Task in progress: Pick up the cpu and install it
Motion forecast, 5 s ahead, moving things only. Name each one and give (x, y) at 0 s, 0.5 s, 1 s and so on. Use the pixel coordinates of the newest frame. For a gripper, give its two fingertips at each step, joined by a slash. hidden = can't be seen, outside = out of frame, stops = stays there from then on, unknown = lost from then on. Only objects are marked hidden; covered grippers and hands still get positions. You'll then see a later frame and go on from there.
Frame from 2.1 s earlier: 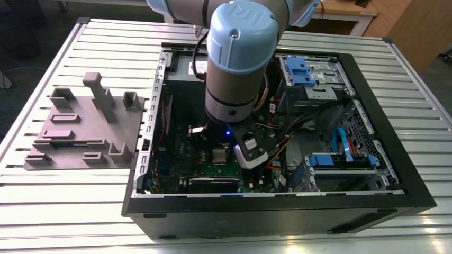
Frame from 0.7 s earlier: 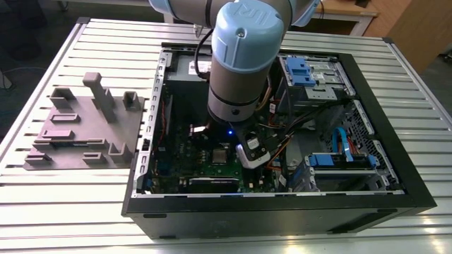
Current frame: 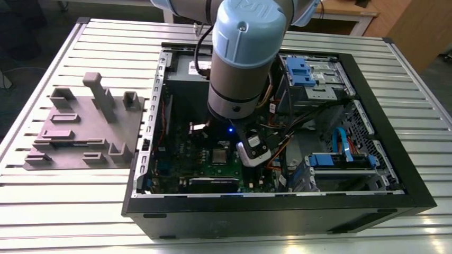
gripper: (231, 156)/(213, 156) (229, 155)/(215, 155) (225, 154)/(219, 154) stops

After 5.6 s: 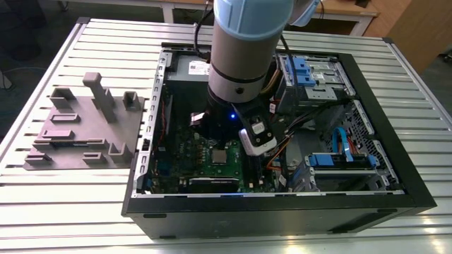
gripper: (222, 149)/(222, 149) (223, 145)/(223, 145) (223, 145)/(223, 145) (223, 145)/(222, 146) (223, 144)/(222, 144) (222, 141)/(222, 141) (222, 142)/(222, 142) (222, 142)/(222, 142) (221, 143)/(221, 143) (226, 143)/(226, 143) (232, 142)/(232, 142)

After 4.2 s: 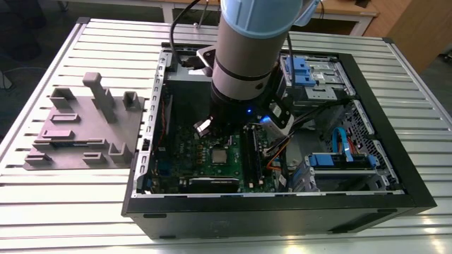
gripper: (223, 143)/(222, 143) (229, 142)/(229, 142) (233, 142)/(233, 142) (234, 142)/(233, 143) (233, 143)/(233, 143) (233, 144)/(233, 144) (233, 144)/(233, 144) (235, 142)/(235, 142) (237, 137)/(237, 137) stops

